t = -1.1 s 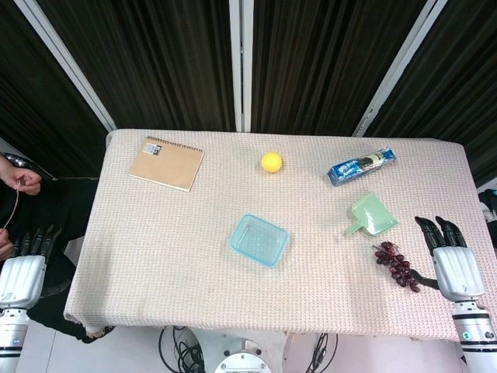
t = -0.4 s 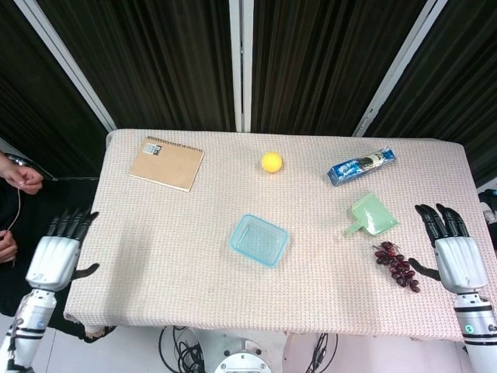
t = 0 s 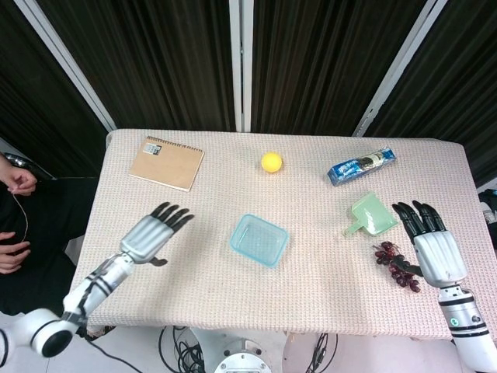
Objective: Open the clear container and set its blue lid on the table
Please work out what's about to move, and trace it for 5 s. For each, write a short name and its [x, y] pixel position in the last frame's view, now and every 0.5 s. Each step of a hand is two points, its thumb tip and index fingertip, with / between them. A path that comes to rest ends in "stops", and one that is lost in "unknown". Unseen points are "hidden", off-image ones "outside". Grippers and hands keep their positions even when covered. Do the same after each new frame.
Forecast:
left robot hand: [167, 262]/[194, 215] [219, 263]/[252, 222] [236, 259]/[267, 219] [240, 259]/[270, 219] [243, 259]/[269, 218] [246, 256]/[266, 215] [244, 254]/[263, 213] stops
right robot hand: [394, 260]/[392, 205] [391, 262]/[392, 210] [393, 265]/[395, 213] [394, 266]/[396, 214] [358, 270]/[353, 225] [297, 276]/[280, 242] [277, 270]/[259, 244] [274, 266]/[258, 246] [274, 263]/[257, 245] [271, 260]/[255, 244] [270, 258]/[255, 242]
person's left hand: [13, 187]/[12, 192] [3, 202]/[7, 200] [2, 197]/[3, 201] [4, 191]/[5, 197] [19, 180]/[18, 185] [41, 163]/[37, 169] [11, 210]/[19, 210] [9, 197]/[19, 199] [37, 172]/[40, 177] [50, 164]/[52, 169] [52, 162]/[55, 166]
person's right hand: [15, 234]/[30, 243] [4, 223]/[12, 237] [3, 215]/[10, 222] [4, 227]/[11, 235] outside outside outside [9, 251]/[9, 246] [4, 262]/[7, 259] [3, 278]/[6, 273] [3, 283]/[8, 279]

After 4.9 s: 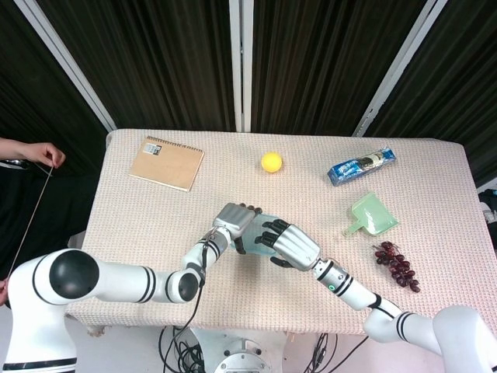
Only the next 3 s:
blue lid: [257, 234] [258, 233] [258, 237] [260, 237] [269, 230] [293, 216] [311, 217]
left robot hand: [245, 253]/[262, 211] [245, 253]/[262, 211] [246, 258]/[264, 213] [243, 259]/[263, 213] [230, 249]/[248, 204] [191, 230]/[200, 181] [153, 224]/[154, 172]
right robot hand: [270, 259]/[255, 242] [272, 257]/[257, 240] [272, 253]/[262, 240] [272, 252]/[265, 244] [279, 247]/[275, 242] [304, 235]/[296, 221] [319, 239]/[300, 199]
person's left hand: [52, 163]/[56, 166] [51, 155]/[51, 162] [55, 142]/[52, 150] [56, 142]/[55, 147] [55, 145]/[56, 149] [53, 145]/[54, 150] [50, 144]/[49, 150]
person's right hand: [3, 283]/[8, 280] [4, 281]/[9, 277] outside outside outside outside [2, 284]/[9, 292]

